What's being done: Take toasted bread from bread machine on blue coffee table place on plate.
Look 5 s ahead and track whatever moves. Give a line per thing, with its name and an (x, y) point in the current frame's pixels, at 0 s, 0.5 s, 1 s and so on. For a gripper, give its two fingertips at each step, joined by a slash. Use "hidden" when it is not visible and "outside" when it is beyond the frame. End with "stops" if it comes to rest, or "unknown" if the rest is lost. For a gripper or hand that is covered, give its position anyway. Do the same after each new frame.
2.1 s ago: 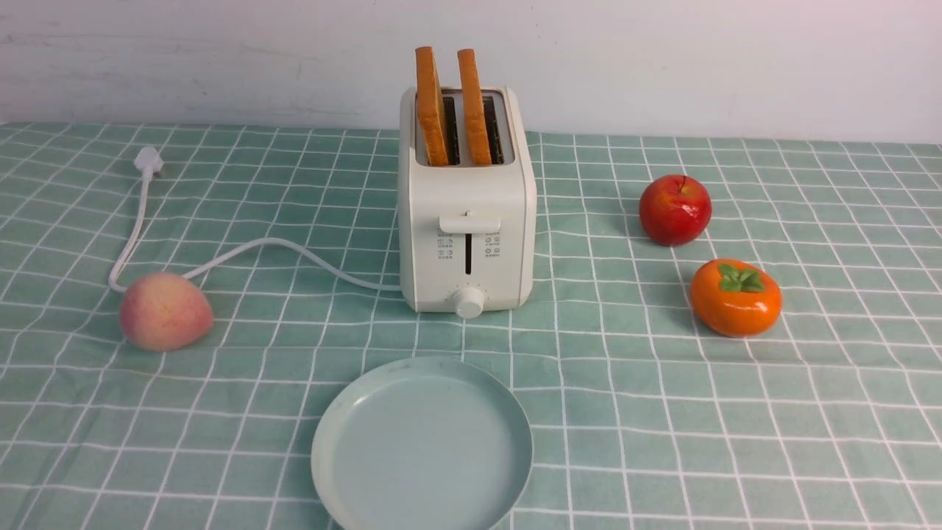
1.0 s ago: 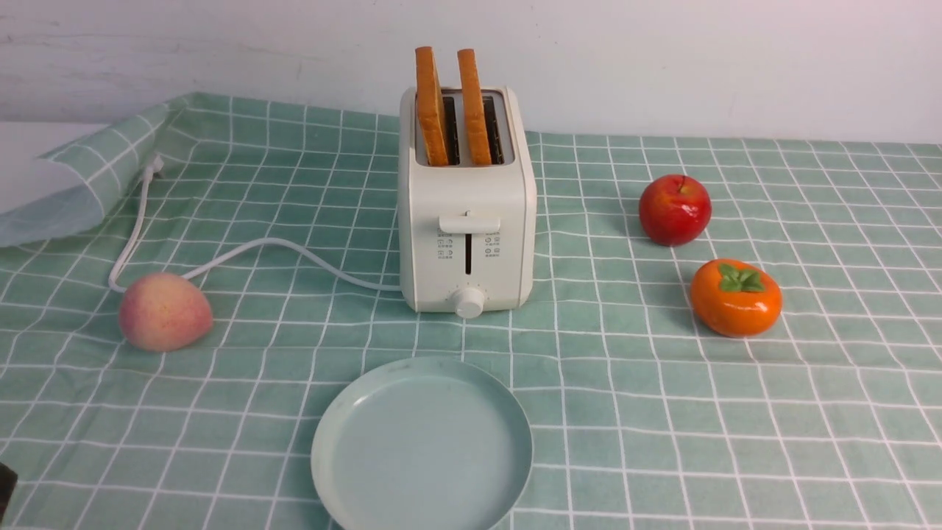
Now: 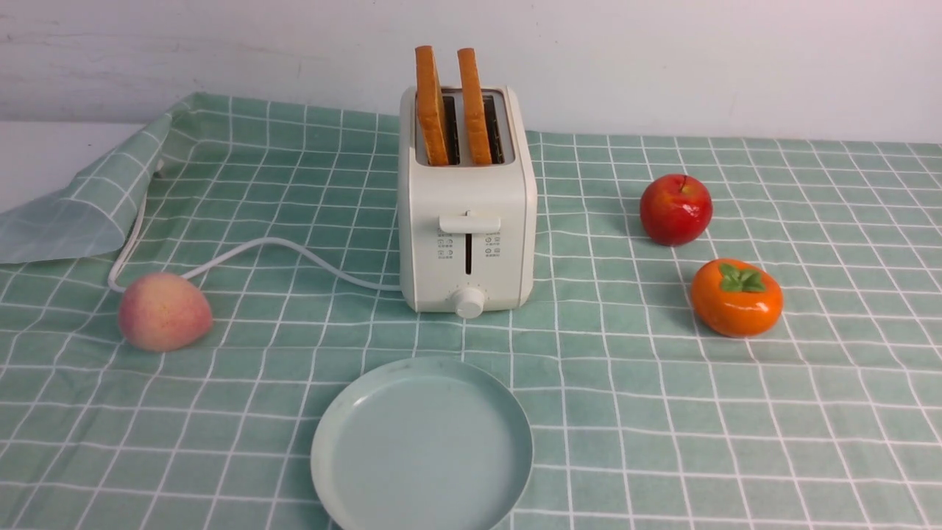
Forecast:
toasted bread slice: (475, 115) (475, 115) (475, 115) (475, 115) (477, 114) (486, 111) (473, 194) (455, 299) (436, 404) (431, 433) (429, 443)
robot's left gripper: outside outside outside (95, 501)/(95, 501) (119, 484)/(119, 484) (115, 479)/(115, 479) (108, 473)/(108, 473) (103, 483)/(103, 483) (102, 489)/(102, 489) (104, 487)/(104, 487) (161, 362)/(161, 362)
robot's right gripper: outside outside (780, 462)/(781, 462) (608, 245)/(611, 245) (462, 106)/(505, 104) (481, 107)/(503, 102) outside (506, 83)/(519, 83) (448, 344)/(456, 346) (448, 370)/(481, 375) (631, 193)/(669, 187)

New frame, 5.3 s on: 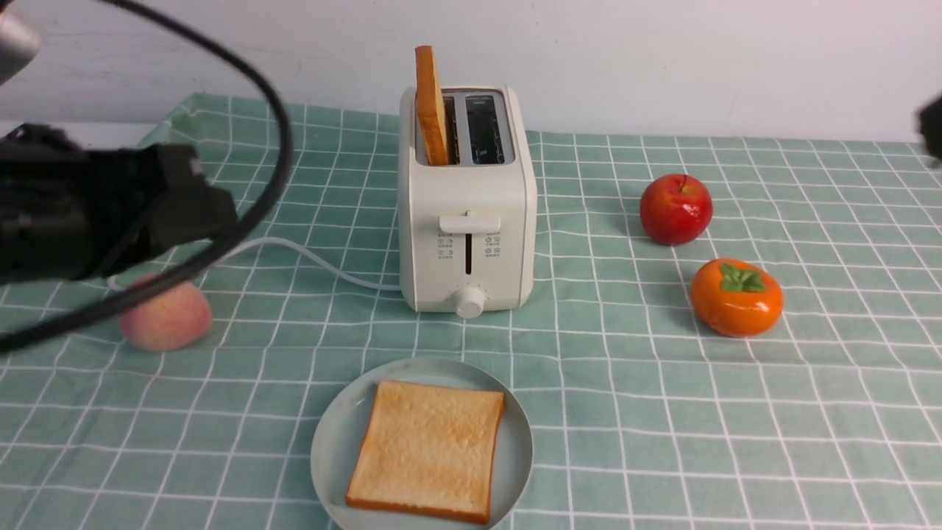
toasted bread slice: (431, 113) (431, 113) (431, 113) (432, 171) (434, 266) (450, 370) (448, 432) (440, 445) stops
robot's left gripper: (232, 214)/(232, 214) (401, 103)/(403, 103) (391, 75)/(443, 62) (425, 65)/(428, 64) (410, 41)/(415, 40) (424, 332)/(428, 330) (388, 381)/(412, 375) (267, 347)/(279, 345) (128, 418)/(128, 418) (61, 524)/(61, 524) (9, 457)/(9, 457)

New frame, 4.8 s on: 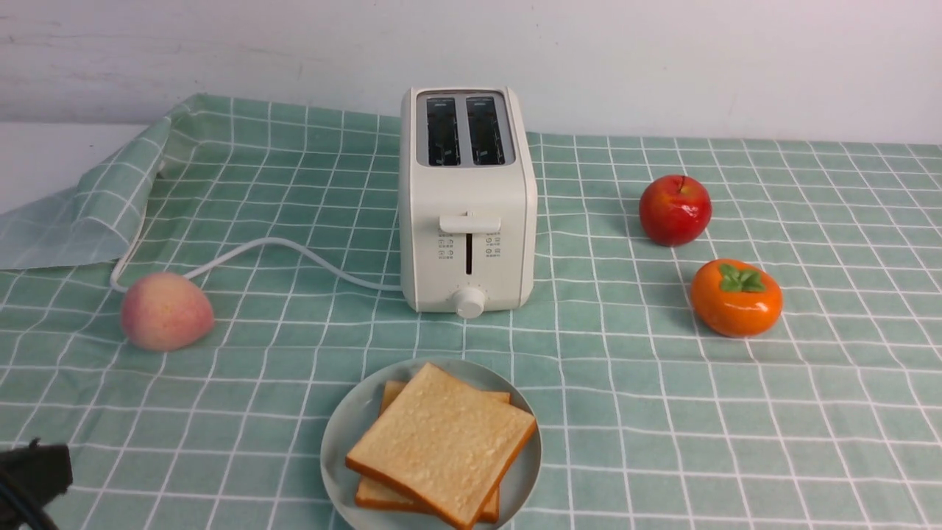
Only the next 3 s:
robot's left gripper: (55, 477)/(55, 477) outside outside stops

